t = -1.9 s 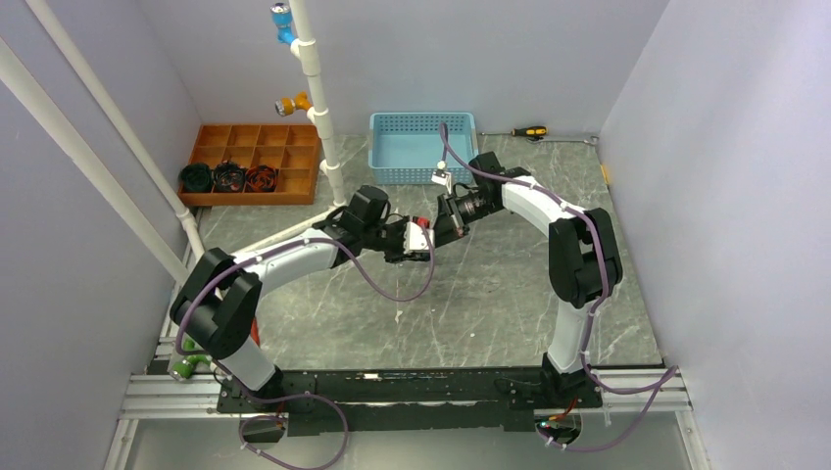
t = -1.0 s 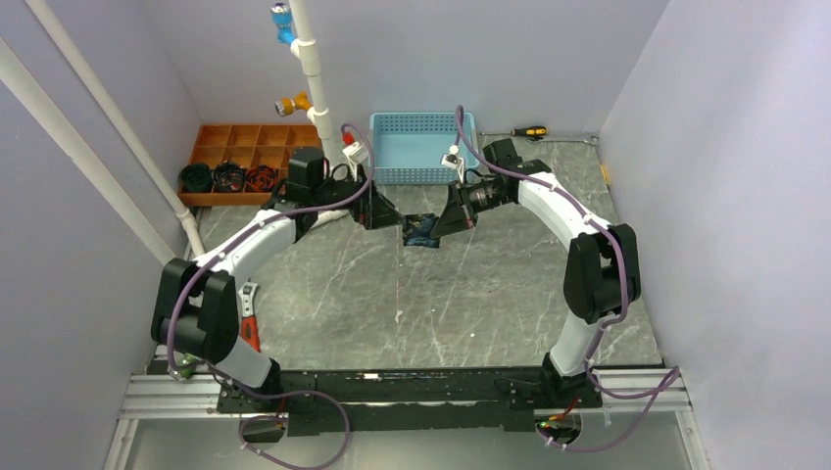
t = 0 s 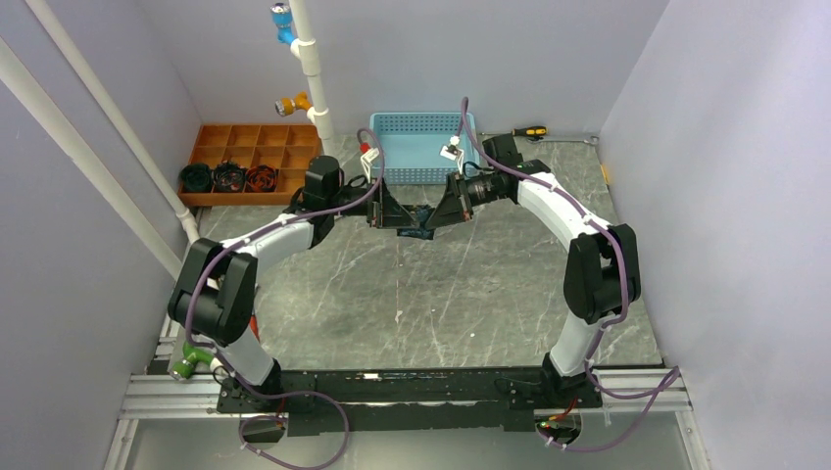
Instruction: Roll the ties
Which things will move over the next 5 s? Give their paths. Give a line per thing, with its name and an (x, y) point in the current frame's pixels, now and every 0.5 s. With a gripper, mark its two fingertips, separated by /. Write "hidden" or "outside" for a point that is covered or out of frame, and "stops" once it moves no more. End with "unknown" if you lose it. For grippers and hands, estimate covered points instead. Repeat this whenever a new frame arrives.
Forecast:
dark blue patterned tie: (417, 222) (412, 221) (408, 221) (378, 221) (338, 201) (299, 181) (292, 173) (293, 173) (295, 176) stops
robot's left gripper: (413, 222)/(419, 224) (418, 222)/(421, 223) (416, 224)/(419, 224) (377, 224)/(384, 226) (310, 210)/(327, 210) (289, 188)/(307, 187) (289, 172)/(306, 171) (284, 179)/(300, 174) (290, 178)/(304, 171) (286, 180)/(300, 173) (286, 181)/(303, 180)
robot's right gripper: (427, 225)/(427, 225) (423, 222)/(424, 222) (424, 226)/(425, 224) (433, 224)/(439, 220) (440, 220)/(449, 215) stops

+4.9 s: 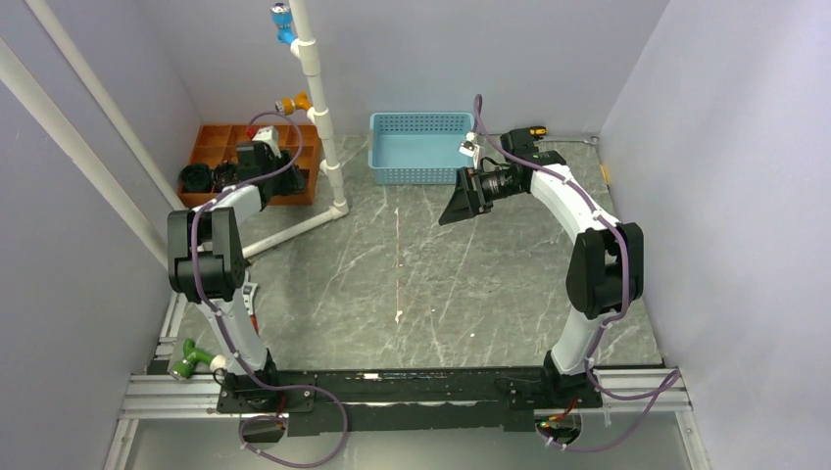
dark blue patterned tie: (292, 179) (321, 178) (355, 193) (395, 230) (402, 234) (404, 235) (407, 235) (405, 253) (403, 275) (403, 284) (404, 291)
robot's left gripper: (285, 183)/(301, 179) (300, 190)/(316, 194) (368, 192)/(376, 203) (400, 228)/(401, 247) (406, 231)/(406, 250) (409, 232)/(408, 250) (413, 233)/(413, 251) (409, 255)/(410, 273) (407, 271)/(407, 290) (402, 279)/(402, 305) (400, 273)/(399, 309)
robot's right gripper: (440, 221)/(452, 218) (439, 214)/(451, 210) (417, 212)/(427, 201) (426, 250)/(430, 217) (415, 254)/(418, 225) (416, 253)/(418, 234) (420, 246)/(420, 245) (419, 267)/(419, 266) (417, 284)/(417, 282) (420, 291)/(420, 290) (422, 296)/(422, 295)

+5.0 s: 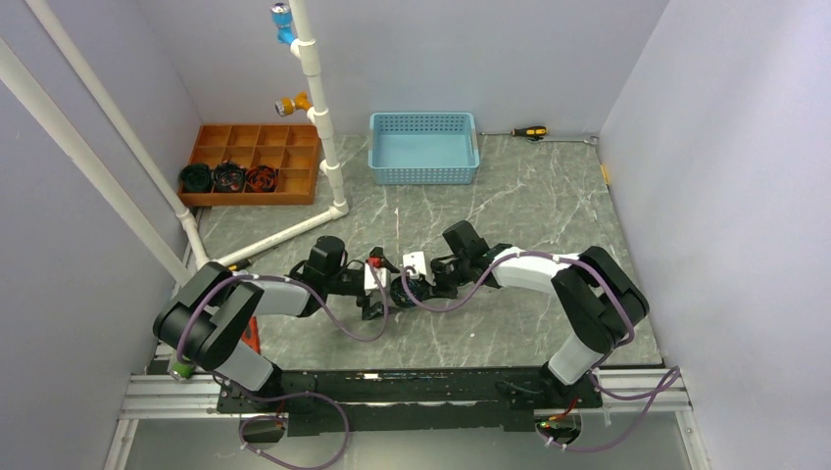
dark blue patterned tie: (404, 292) (404, 293) (404, 292) (406, 292) (409, 288) (412, 285) (414, 282) (419, 278) (422, 273) (405, 266) (364, 237)
robot's left gripper: (400, 273)/(399, 310) (412, 272)/(409, 309) (412, 285)/(409, 305) (415, 284)/(411, 304) (417, 283)/(413, 302) (415, 279)/(413, 298) (413, 274)/(412, 293) (420, 269)/(419, 288) (424, 266)/(424, 284) (407, 261)/(409, 277) (369, 236)/(377, 249)
robot's right gripper: (422, 296)/(422, 295) (421, 296)/(421, 295) (421, 296)/(420, 295) (423, 297)/(422, 294) (435, 306)/(431, 279) (445, 280)/(449, 246) (446, 279)/(451, 246) (450, 264)/(458, 231) (457, 252)/(467, 220) stops

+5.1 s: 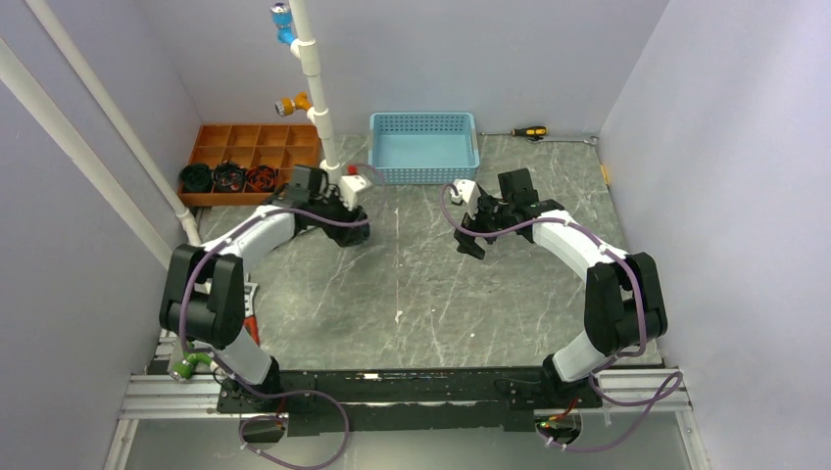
dark blue patterned tie: (355, 230) (293, 188) (293, 178) stops
robot's left gripper: (352, 225)/(362, 237) (283, 183)/(299, 188) (286, 174)/(300, 179) (293, 176)/(306, 182) (292, 178)/(304, 189) (291, 171)/(300, 185) (293, 174)/(301, 187) (287, 167)/(299, 189) (288, 164)/(300, 190) (288, 169)/(302, 193) (273, 146)/(295, 170)

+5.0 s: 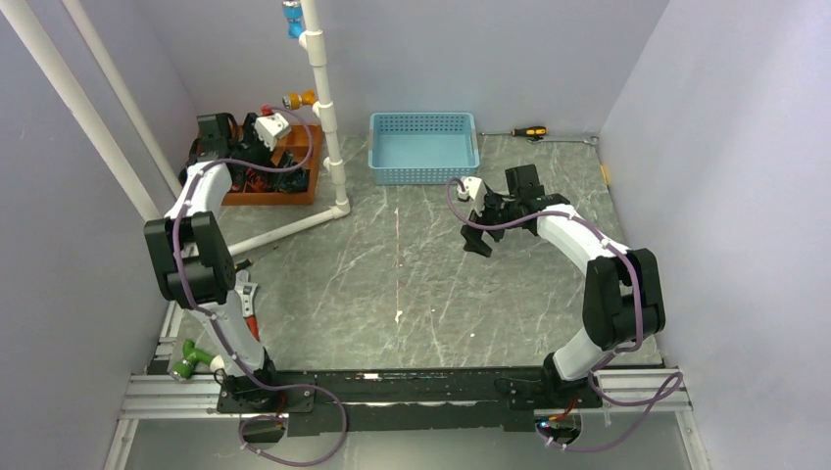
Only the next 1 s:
robot's left gripper: (272, 144)/(294, 168) (280, 162)/(306, 185) (285, 220)/(314, 240)
robot's right gripper: (465, 247)/(476, 217) (470, 234)/(486, 202) (484, 238)/(514, 218)

